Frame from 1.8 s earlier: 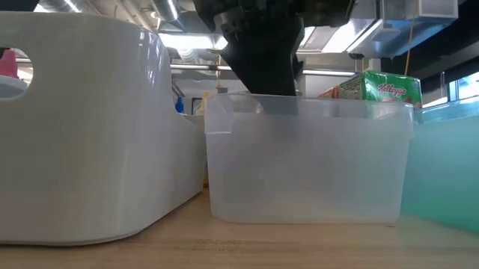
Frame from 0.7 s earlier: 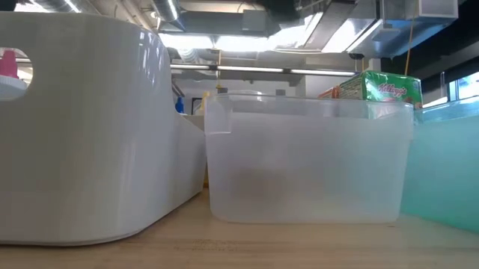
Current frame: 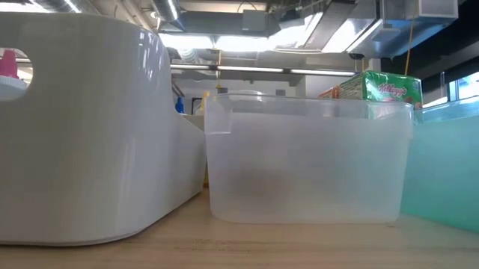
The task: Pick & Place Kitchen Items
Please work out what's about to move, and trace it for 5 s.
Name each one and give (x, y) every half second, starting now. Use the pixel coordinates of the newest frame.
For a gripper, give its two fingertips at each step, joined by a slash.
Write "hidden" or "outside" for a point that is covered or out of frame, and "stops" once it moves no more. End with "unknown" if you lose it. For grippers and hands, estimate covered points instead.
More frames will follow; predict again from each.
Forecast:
blue Rice Krispies box: hidden hidden hidden hidden hidden hidden hidden hidden hidden (275, 106) (323, 50)
robot's left gripper: outside outside outside (152, 21)/(134, 6) (167, 39)/(153, 28) (173, 41)/(161, 29) (172, 42)/(161, 28) (171, 43)/(159, 26) (169, 46)/(157, 30) (169, 46)/(157, 30) (166, 52)/(153, 37)
robot's right gripper: outside (292, 4)/(297, 15) (266, 60)/(276, 70) (258, 81)/(268, 90) (253, 100)/(264, 109) (254, 116)/(264, 120) (250, 132)/(261, 133) (252, 133)/(261, 134) (256, 133)/(259, 133) (266, 105)/(268, 105) (315, 30)/(314, 32)

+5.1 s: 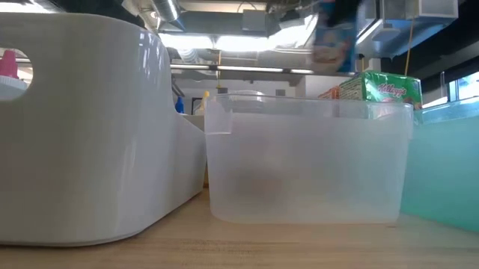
blue Rice Krispies box: (335, 36) (372, 54) (409, 73) (422, 84) (420, 99) (414, 107) (410, 109) hidden hidden hidden hidden
green Kellogg's box: (379, 133) (379, 133) (379, 133) (379, 133) (389, 133) (395, 133) stops
robot's left gripper: (167, 51)/(154, 36) (170, 46)/(158, 30) (171, 43)/(160, 24) (171, 42)/(158, 22) (172, 40)/(160, 18) (173, 38)/(161, 16) (173, 38)/(161, 16) (173, 38)/(161, 16) (175, 34)/(163, 12) (166, 26)/(151, 8) (121, 61)/(109, 50)
robot's right gripper: (334, 26)/(333, 28) (384, 36)/(381, 38) (393, 62)/(388, 64) (404, 58)/(394, 61) (403, 95)/(393, 96) (397, 95)/(387, 97) (394, 94)/(380, 97) (392, 94)/(370, 97) (395, 59)/(371, 67) (385, 27)/(363, 39) (369, 9)/(349, 24)

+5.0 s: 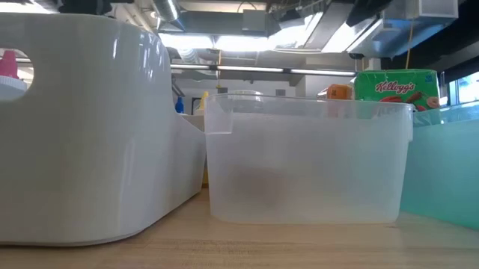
robot's left gripper: (121, 61)/(109, 50) (93, 48)/(67, 18) (41, 74)/(13, 51) (14, 85)/(1, 69) (7, 82)/outside (3, 91)/outside (6, 108)/outside (13, 109)/outside (9, 108)/outside (14, 109)/outside (3, 127)/outside
robot's right gripper: (369, 9)/(349, 24) (366, 3)/(345, 19) outside/(338, 10) outside/(339, 4) outside/(338, 4) outside/(337, 1) outside outside outside stops

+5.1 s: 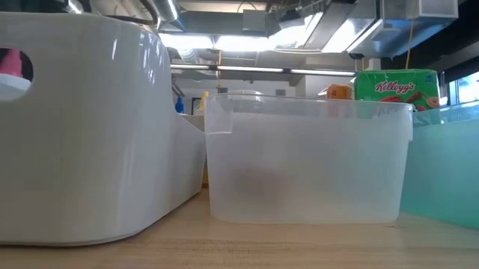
red-tipped squeeze bottle: hidden hidden hidden hidden hidden hidden hidden (99, 13) (104, 42) (110, 45) (111, 49)
robot's left gripper: (4, 127)/outside outside outside outside outside (0, 19)/outside outside (101, 33)/(82, 18) (117, 53)/(99, 41) (120, 53)/(103, 42) (124, 70)/(109, 60)
robot's right gripper: outside outside outside outside outside outside outside outside outside/(332, 5) outside outside

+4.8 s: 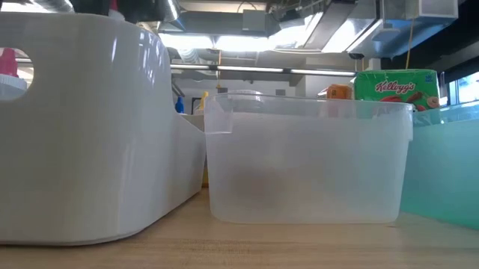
red-tipped squeeze bottle: (111, 49) hidden hidden hidden (168, 121) (169, 129) stops
yellow-tipped orange squeeze bottle: hidden (183, 124) (151, 137) (135, 143) hidden hidden hidden hidden hidden hidden hidden
robot's left gripper: (117, 67)/(101, 57) (130, 76)/(115, 68) (135, 94)/(119, 86) (162, 96)/(149, 88) (166, 126)/(150, 120) (180, 128)/(158, 119) (184, 126)/(160, 115) (177, 90)/(155, 71) (132, 14)/outside (114, 60)/(106, 33) (102, 104)/(107, 93)
robot's right gripper: outside outside outside outside outside outside outside outside outside outside outside/(374, 6)

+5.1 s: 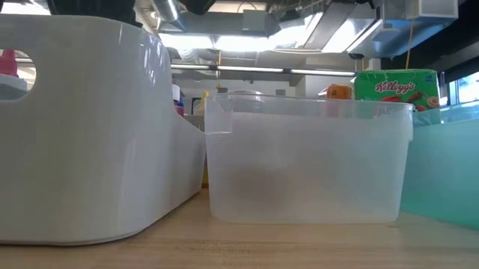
robot's left gripper: (99, 104)/(103, 91) (102, 132)/(97, 126) (100, 159)/(94, 160) (99, 172)/(92, 176) (100, 173)/(97, 174) (102, 171)/(101, 171) (104, 180)/(100, 183) (102, 197)/(96, 207) (101, 199)/(98, 204) (107, 199)/(104, 205) (87, 198)/(77, 213)

